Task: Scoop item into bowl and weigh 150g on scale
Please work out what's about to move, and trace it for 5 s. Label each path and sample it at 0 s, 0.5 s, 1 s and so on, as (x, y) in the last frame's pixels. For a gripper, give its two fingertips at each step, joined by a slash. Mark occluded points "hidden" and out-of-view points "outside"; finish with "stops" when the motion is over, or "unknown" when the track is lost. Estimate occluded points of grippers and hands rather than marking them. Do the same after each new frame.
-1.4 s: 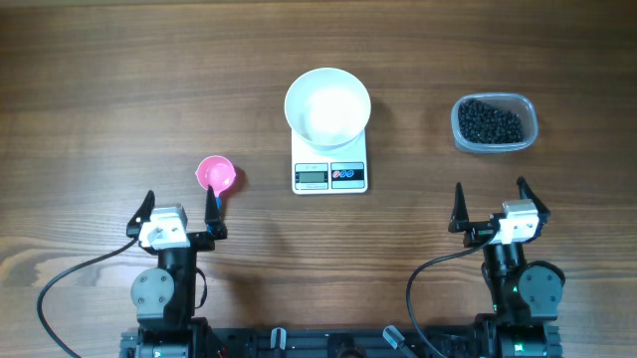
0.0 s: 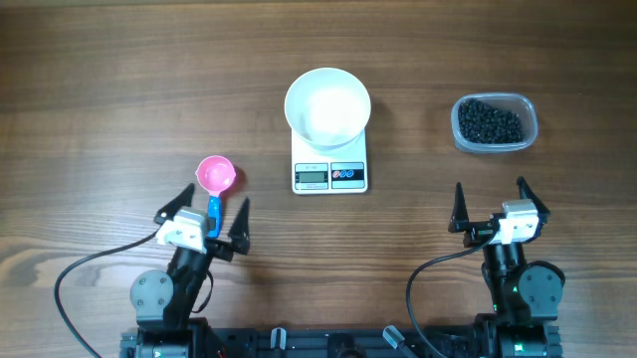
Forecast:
pink scoop with blue handle: (215, 189) (215, 189) (215, 189) (215, 189) (215, 189) (215, 189) (215, 189) (215, 189) (215, 189) (217, 189) (228, 178)
robot's left gripper: (192, 186)/(244, 199) (199, 179)/(255, 212) (213, 172)/(260, 184) (221, 173)/(262, 168) (196, 185)/(242, 168) (191, 185)/(237, 167) (187, 189)/(234, 170) (189, 209)/(233, 192) (201, 203)/(233, 195) (213, 204)/(225, 201) (241, 190)/(241, 190)

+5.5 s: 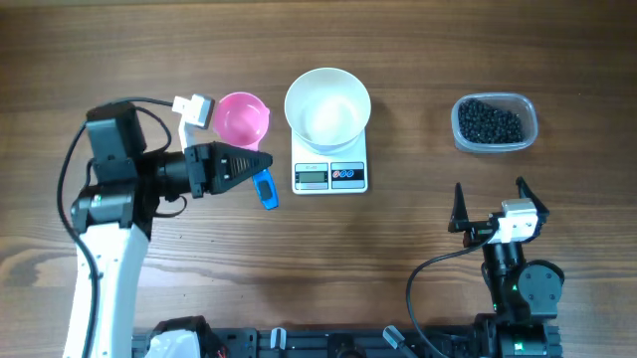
pink scoop with blue handle: (247, 138) (251, 127) (291, 103) (325, 89) (348, 94) (370, 102) (383, 107) stops
robot's left gripper: (271, 161)/(271, 161) (283, 153)/(283, 152) (318, 125)/(318, 125) (356, 99)/(356, 99) (411, 125)/(411, 125) (417, 121)/(417, 121) (420, 120)/(420, 120) stops
robot's right gripper: (459, 184)/(516, 179) (459, 183)/(516, 177) (445, 191)/(458, 178) (431, 186)/(418, 173) (433, 179)/(421, 170) (438, 150)/(426, 151) (436, 154)/(424, 155) (434, 155)/(424, 156) (437, 150)/(427, 151) stops

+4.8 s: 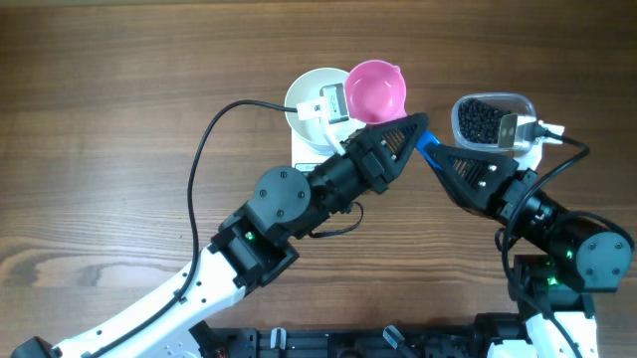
pink scoop with blue handle: (387, 106) (387, 105) (387, 105) (443, 70) (479, 95) (506, 97) stops
robot's left gripper: (423, 120)/(423, 120) (423, 119)/(423, 119) (417, 119)/(428, 119) (369, 157)/(413, 160) (265, 188)/(313, 179) (257, 209)/(305, 199) (277, 187)/(329, 182) (290, 169)/(339, 161) (288, 169)/(335, 165) stops
robot's right gripper: (436, 151)/(428, 151) (434, 151)/(429, 152) (432, 151)/(431, 151) (471, 112)/(470, 113) (509, 134)/(511, 135) (528, 124)/(530, 126) (527, 129)/(529, 130) (527, 129)/(530, 130) (528, 127)/(530, 128) stops

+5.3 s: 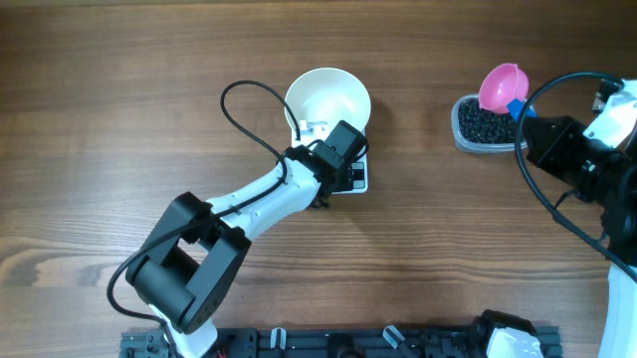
pink scoop with blue handle: (509, 95) (509, 95) (509, 95) (509, 95) (509, 95) (509, 95) (514, 89) (520, 81) (558, 9) hidden hidden
robot's left gripper: (289, 172)/(333, 169) (290, 175)/(334, 171) (290, 175)/(334, 172) (289, 176)/(334, 172) (290, 176)/(334, 172) (293, 166)/(341, 162) (231, 184)/(286, 182) (210, 180)/(267, 174) stops
robot's right gripper: (527, 123)/(529, 125) (527, 123)/(529, 125) (527, 123)/(529, 125) (527, 123)/(529, 125) (527, 123)/(529, 125) (527, 123)/(529, 125) (528, 122)/(530, 123) (536, 111)/(538, 112) (574, 46)/(577, 47) outside outside

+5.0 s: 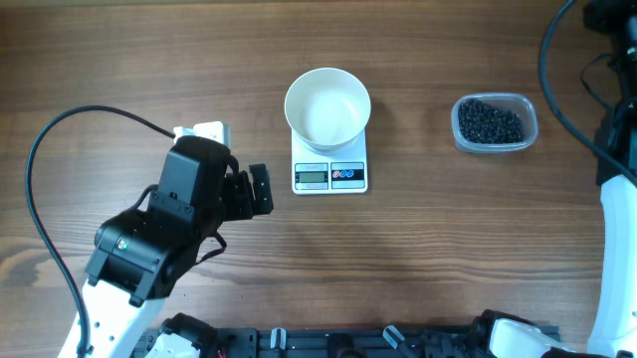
robot's left gripper: (209, 180)/(266, 174) (209, 179)/(266, 174) (248, 142)/(302, 144) (251, 163)/(302, 163) (286, 165)/(333, 167) (294, 163)/(339, 169) (289, 164)/(334, 170) (289, 168)/(333, 172) (290, 168)/(334, 171) (289, 170)/(333, 174) (263, 176)/(313, 185)
robot's right gripper: outside outside (561, 48)/(565, 48) (556, 49)/(559, 48) stops

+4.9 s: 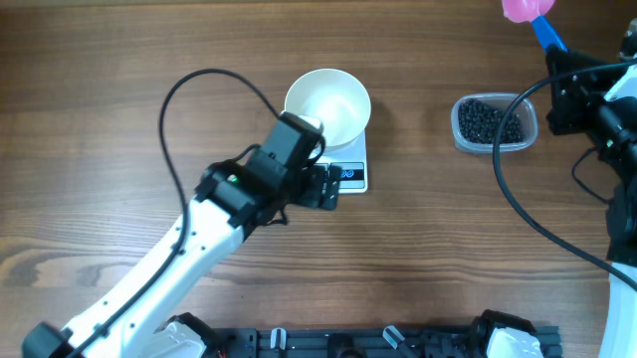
pink scoop with blue handle: (533, 11) (533, 11) (535, 7) hidden hidden hidden hidden hidden hidden (614, 5) (609, 13)
robot's left gripper: (285, 168)/(336, 178) (254, 173)/(302, 183) (239, 168)/(290, 177) (239, 168)/(290, 177) (239, 168)/(289, 177) (239, 168)/(289, 177) (244, 158)/(294, 167) (259, 179)/(311, 189) (250, 159)/(302, 170) stops
robot's right gripper: (554, 53)/(557, 52) (552, 52)/(555, 52) (558, 43)/(561, 43) (611, 9)/(614, 10) outside outside outside outside (634, 49)/(635, 50) (634, 49)/(635, 50) (630, 53)/(633, 54)

